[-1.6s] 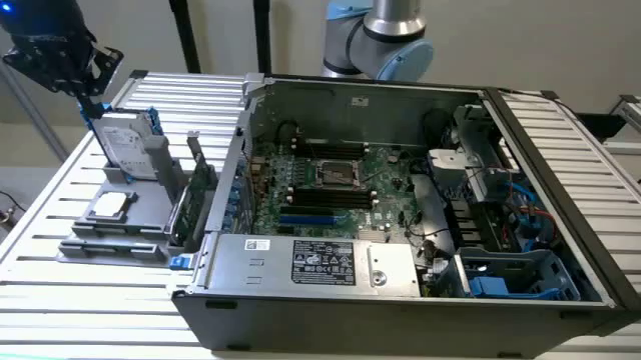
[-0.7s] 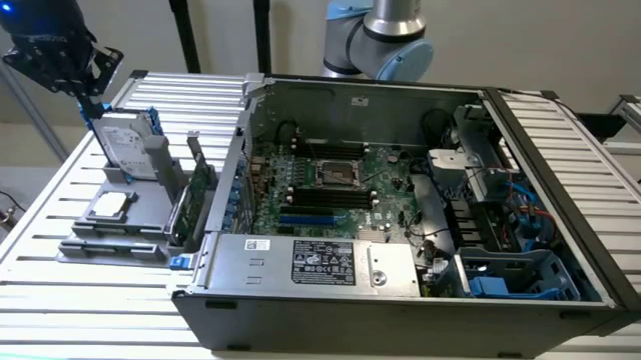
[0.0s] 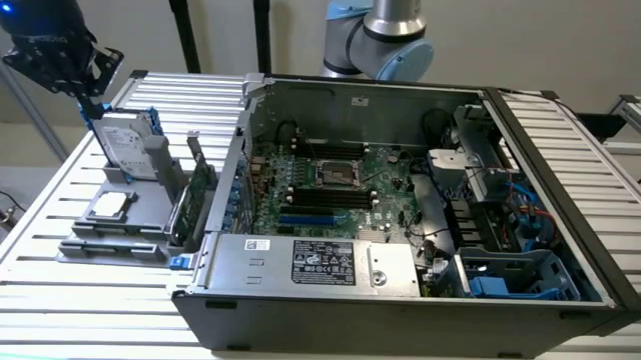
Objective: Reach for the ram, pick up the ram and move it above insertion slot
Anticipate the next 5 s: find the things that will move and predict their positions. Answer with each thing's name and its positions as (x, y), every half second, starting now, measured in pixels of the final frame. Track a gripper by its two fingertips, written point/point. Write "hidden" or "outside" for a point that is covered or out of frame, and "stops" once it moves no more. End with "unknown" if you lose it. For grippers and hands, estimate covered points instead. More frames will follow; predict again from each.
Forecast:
gripper: (99, 116)/(99, 116) (98, 121)/(98, 121) (93, 132)/(92, 132) (87, 143)/(87, 143) (81, 155)/(81, 155) (77, 164)/(76, 164) stops

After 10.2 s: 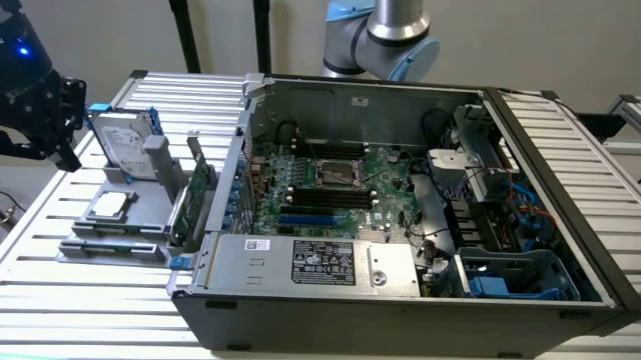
gripper: (73, 168)/(72, 169) (76, 165)/(68, 173) (78, 166)/(67, 178) (80, 174)/(69, 186) (82, 181)/(71, 193) (85, 185)/(74, 198) (88, 190)/(78, 203) (91, 195)/(81, 208) (93, 200)/(83, 213) (95, 206)/(86, 218) (97, 211)/(88, 224)

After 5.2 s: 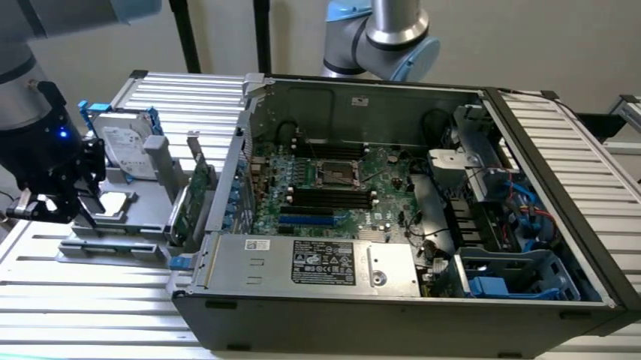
gripper: (98, 213)/(89, 226) (100, 218)/(91, 231) (103, 223)/(94, 235) (105, 227)/(96, 240) (107, 232)/(98, 244) (109, 234)/(101, 247) (111, 237)/(103, 249) (113, 239)/(105, 252) (114, 241)/(107, 254) stops

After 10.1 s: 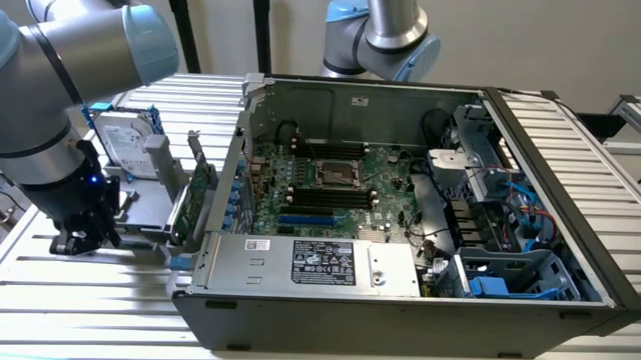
green RAM stick: (108, 244) (106, 241) (104, 238) (101, 234) (98, 227) (96, 218) (95, 207) (95, 196) (98, 185) (104, 174) (112, 167)
gripper: (113, 245)/(112, 247) (112, 243)/(110, 245) (110, 241)/(108, 243) (107, 236)/(105, 238) (102, 229)/(101, 231) (100, 219)/(99, 221) (101, 208)/(100, 210) (102, 196)/(101, 199) (104, 185)/(103, 187) (110, 173)/(108, 176) (122, 165)/(121, 167)

